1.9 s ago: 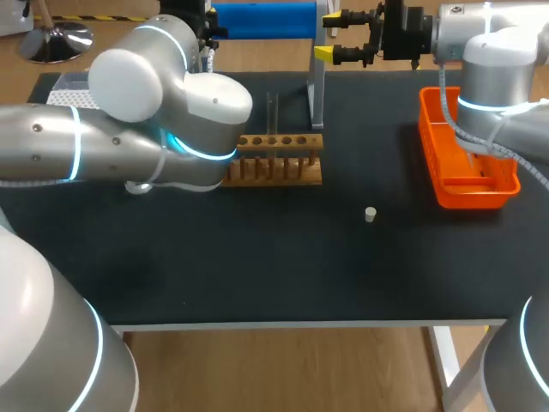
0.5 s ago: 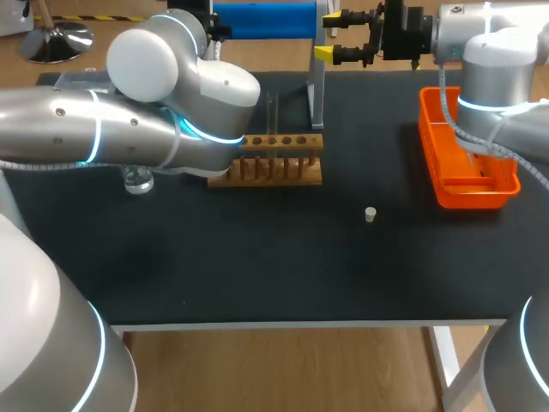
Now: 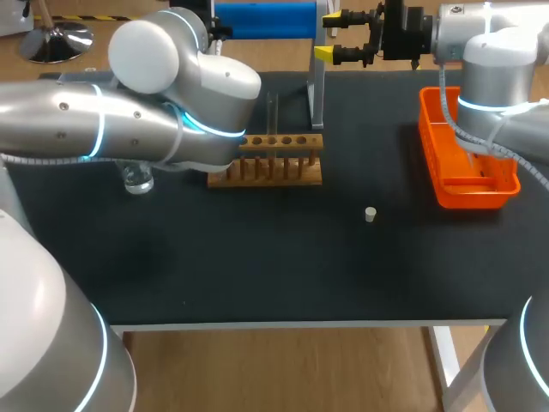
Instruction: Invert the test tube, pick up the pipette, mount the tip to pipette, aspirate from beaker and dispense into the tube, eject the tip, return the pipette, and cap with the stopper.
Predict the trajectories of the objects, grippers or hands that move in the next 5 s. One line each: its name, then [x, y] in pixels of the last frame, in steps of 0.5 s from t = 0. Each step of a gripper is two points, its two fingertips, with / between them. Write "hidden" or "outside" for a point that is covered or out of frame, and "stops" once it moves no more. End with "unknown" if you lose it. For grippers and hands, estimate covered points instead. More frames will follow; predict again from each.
robot's left gripper: [203, 20]/[214, 20] [202, 23]/[218, 23] [195, 17]/[234, 18] [198, 7]/[238, 15] [197, 9]/[231, 31] [210, 18]/[230, 49] [221, 32]/[227, 64] [238, 55]/[242, 86] [253, 72]/[257, 100] [265, 85]/[269, 111] [275, 93]/[280, 119]

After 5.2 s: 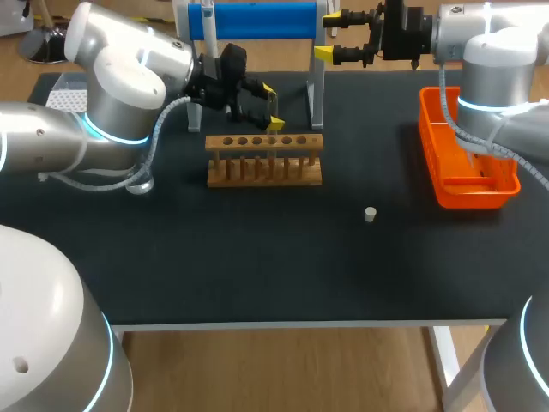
robot's left gripper: [277, 98]/[284, 123] [281, 105]/[287, 131] [284, 107]/[290, 133] [284, 111]/[291, 137] stops
robot's right gripper: [312, 50]/[318, 23] [312, 50]/[318, 23] [312, 50]/[318, 23] [312, 50]/[318, 23] [312, 50]/[318, 23] [313, 50]/[319, 24] [354, 76]/[359, 47] [383, 141]/[388, 109] [377, 180]/[384, 149] [378, 200]/[391, 170] [377, 201]/[391, 170]

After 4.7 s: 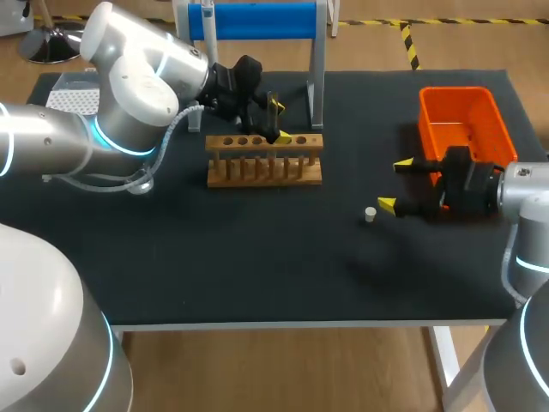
robot's right gripper: [377, 200]/[391, 170] [379, 203]/[393, 173] [380, 218]/[397, 187] [376, 227]/[394, 197] [367, 231]/[386, 203] [361, 228]/[379, 205] [359, 223]/[374, 204] [360, 219]/[371, 206] [360, 219]/[370, 207] [360, 217]/[368, 208] [363, 216]/[367, 211]

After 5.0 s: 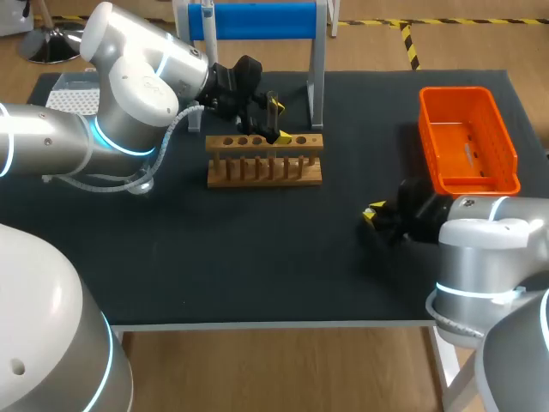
small white stopper: [370, 214] [363, 197] [364, 159] [368, 147] [355, 133] [328, 109] [312, 98] [305, 96] [299, 94] [289, 88] [279, 85]
robot's left gripper: [284, 112]/[291, 137] [284, 112]/[291, 137] [284, 112]/[291, 137] [284, 112]/[291, 137] [284, 112]/[291, 137] [284, 112]/[291, 137] [284, 112]/[291, 137] [279, 108]/[287, 135] [274, 106]/[283, 133] stops
robot's right gripper: [363, 216]/[367, 211] [356, 201]/[360, 196] [355, 152]/[358, 146] [363, 150]/[365, 144] [351, 138]/[353, 132] [321, 113]/[322, 106] [305, 100]/[306, 94] [300, 101]/[301, 95] [295, 100]/[295, 94] [282, 92]/[283, 86] [273, 89]/[274, 83]

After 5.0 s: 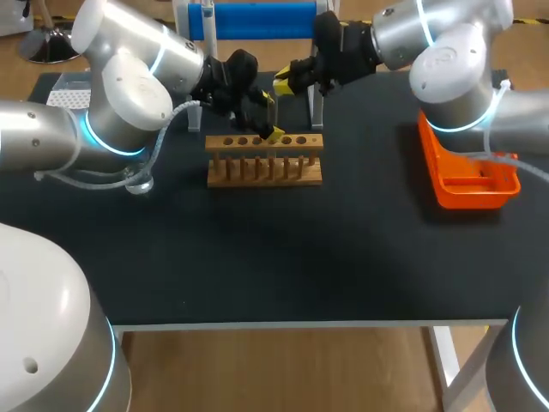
small white stopper: [279, 85] [274, 84] [273, 86] [273, 89] [274, 92] stops
robot's right gripper: [273, 89]/[274, 83] [269, 87]/[270, 82] [266, 90]/[267, 85] [268, 94]/[269, 89] [267, 97]/[268, 91] [270, 102]/[272, 92] [274, 95]/[276, 71] [275, 84]/[275, 79] [268, 81]/[268, 81] [265, 88]/[265, 88] [263, 92]/[263, 92]

